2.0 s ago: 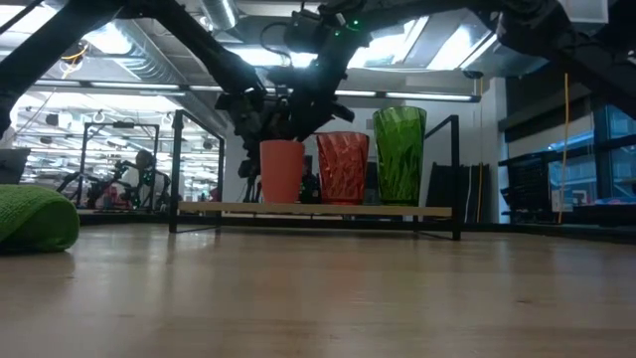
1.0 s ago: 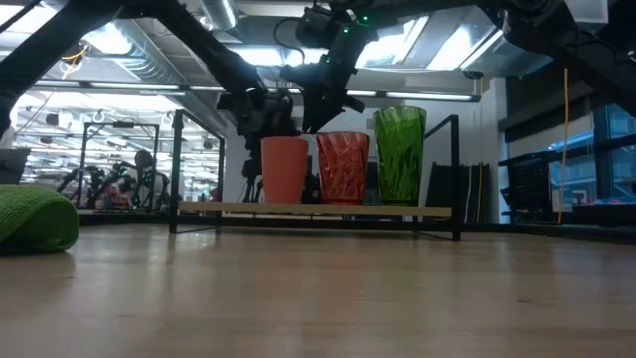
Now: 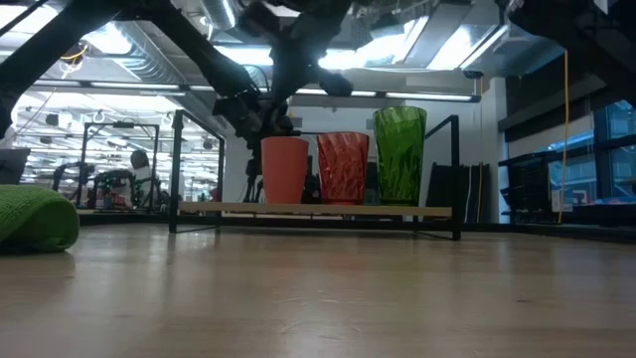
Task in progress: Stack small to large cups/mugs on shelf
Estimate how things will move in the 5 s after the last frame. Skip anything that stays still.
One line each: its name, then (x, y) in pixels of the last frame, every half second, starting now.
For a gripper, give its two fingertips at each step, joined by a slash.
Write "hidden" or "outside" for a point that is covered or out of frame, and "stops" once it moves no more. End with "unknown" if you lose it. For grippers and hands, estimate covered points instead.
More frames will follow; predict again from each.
robot's left gripper: (289, 166)/(289, 166) (287, 167)/(287, 167) (283, 167)/(283, 167) (277, 156)/(277, 156) (246, 61)/(246, 61) outside outside outside outside outside outside
robot's right gripper: (271, 108)/(272, 108) (274, 136)/(274, 136) (283, 150)/(283, 150) (260, 126)/(261, 126) outside outside outside outside outside outside outside

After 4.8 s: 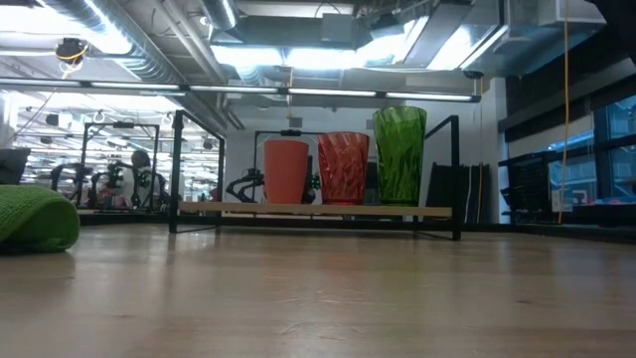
teal mug: hidden hidden hidden hidden hidden hidden hidden (237, 93) (234, 115) (236, 125) (242, 126)
robot's left gripper: outside outside outside outside outside (151, 24)/(151, 24) (220, 77)/(220, 77) (219, 99)/(219, 99) (220, 126)/(220, 126) (213, 127)/(213, 127) (222, 126)/(222, 126)
robot's right gripper: outside outside outside outside/(310, 5) outside outside outside/(371, 1) outside/(371, 1) outside/(371, 1) outside (339, 66)/(339, 66)

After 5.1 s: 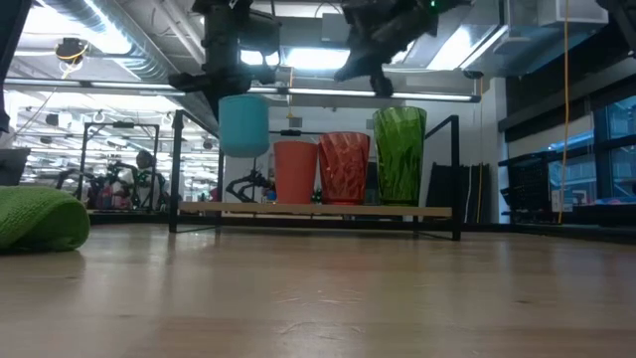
teal mug: (243, 126) (242, 141) (237, 142) (239, 152) (238, 167) (244, 174) stops
robot's left gripper: (222, 127)/(222, 127) (221, 139)/(222, 139) (215, 139)/(216, 139) (220, 150)/(220, 150) (217, 153)/(221, 153) (223, 160)/(226, 160) (222, 152)/(225, 152) (221, 150)/(225, 150) (222, 128)/(226, 127) outside (208, 9)/(208, 4)
robot's right gripper: (335, 76)/(335, 76) (313, 99)/(313, 100) (290, 129)/(290, 130) (294, 133)/(294, 133) (295, 135)/(295, 135) (296, 137)/(297, 138) (300, 138)/(300, 139) (305, 141)/(306, 142) (305, 135)/(305, 136) outside outside

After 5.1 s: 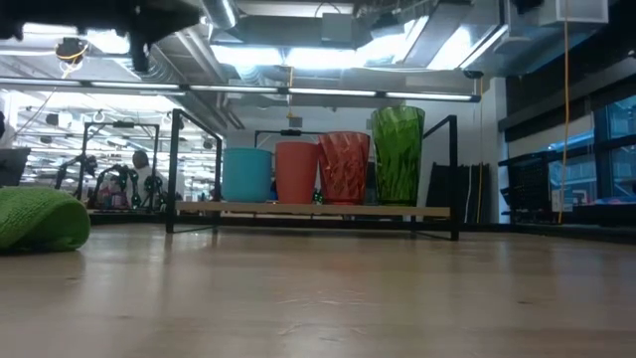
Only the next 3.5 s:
robot's left gripper: (200, 19)/(199, 14) (171, 65)/(169, 59) (166, 110)/(164, 107) stops

